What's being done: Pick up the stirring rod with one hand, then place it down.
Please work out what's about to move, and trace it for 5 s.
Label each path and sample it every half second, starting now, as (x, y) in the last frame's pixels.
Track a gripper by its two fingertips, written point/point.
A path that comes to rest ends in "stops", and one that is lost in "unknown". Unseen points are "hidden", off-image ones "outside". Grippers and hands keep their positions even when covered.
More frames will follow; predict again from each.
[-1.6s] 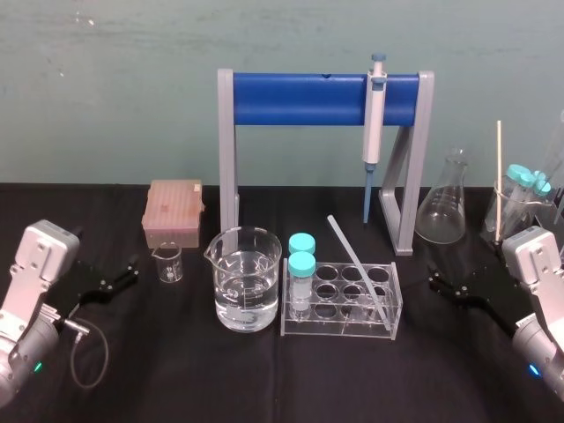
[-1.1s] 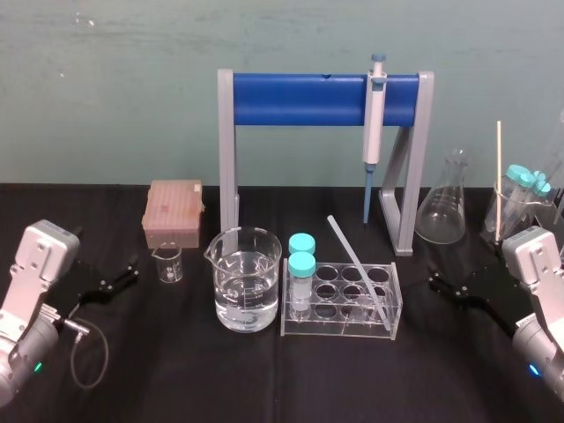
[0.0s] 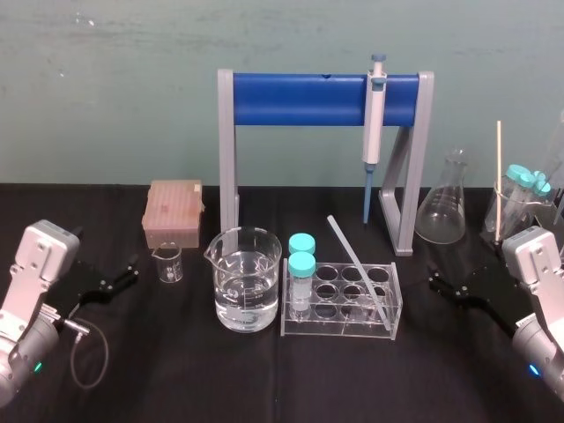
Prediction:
translucent white stirring rod: (360, 272) (360, 272) (360, 272) (360, 272) (360, 272) (360, 272) (360, 272) (360, 272) (361, 271) (368, 239) (378, 185)
robot's right gripper: (428, 264)/(476, 240) (428, 264)/(476, 240) (394, 247)/(439, 214) (351, 233)/(390, 196) (330, 248)/(362, 214) (323, 261)/(354, 230) (324, 261)/(354, 230) (330, 254)/(348, 236) (340, 248)/(344, 244) (343, 244)/(345, 241) (360, 164)/(364, 161)

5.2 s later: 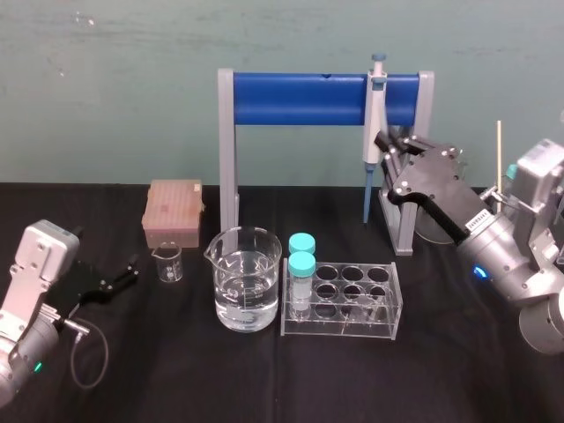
translucent white stirring rod: (388, 168) (412, 165) (411, 172) stops
robot's right gripper: (377, 136)/(381, 133) (407, 136)/(411, 134) (407, 144)/(411, 142) stops

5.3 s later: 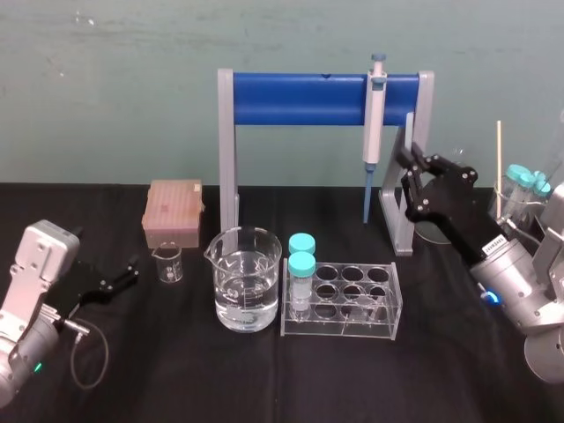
translucent white stirring rod: (404, 179) (382, 204) (378, 221) (383, 226) (385, 231) (381, 242) (377, 252) (375, 254) (371, 262) (366, 268) (364, 269)
robot's right gripper: (400, 152)/(404, 150) (372, 181)/(375, 179) (367, 194)/(371, 192) (377, 198)/(380, 196) (378, 202)/(382, 200) (375, 214)/(378, 212) (368, 225)/(371, 223) (368, 226)/(371, 224) (364, 226)/(372, 221) (354, 231)/(379, 214) (352, 226)/(388, 203)

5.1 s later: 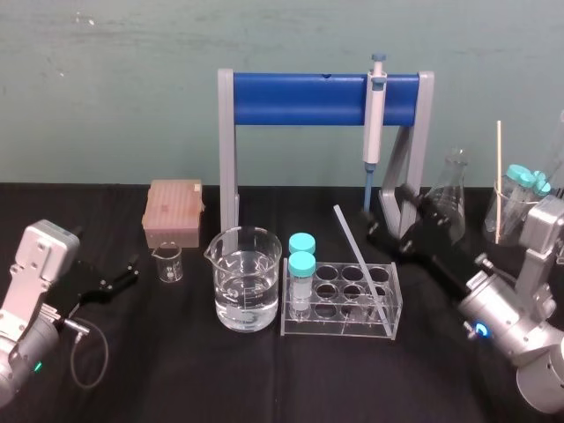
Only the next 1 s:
robot's right gripper: (361, 210)/(398, 188) (425, 180)/(468, 176) (414, 228)/(456, 225)

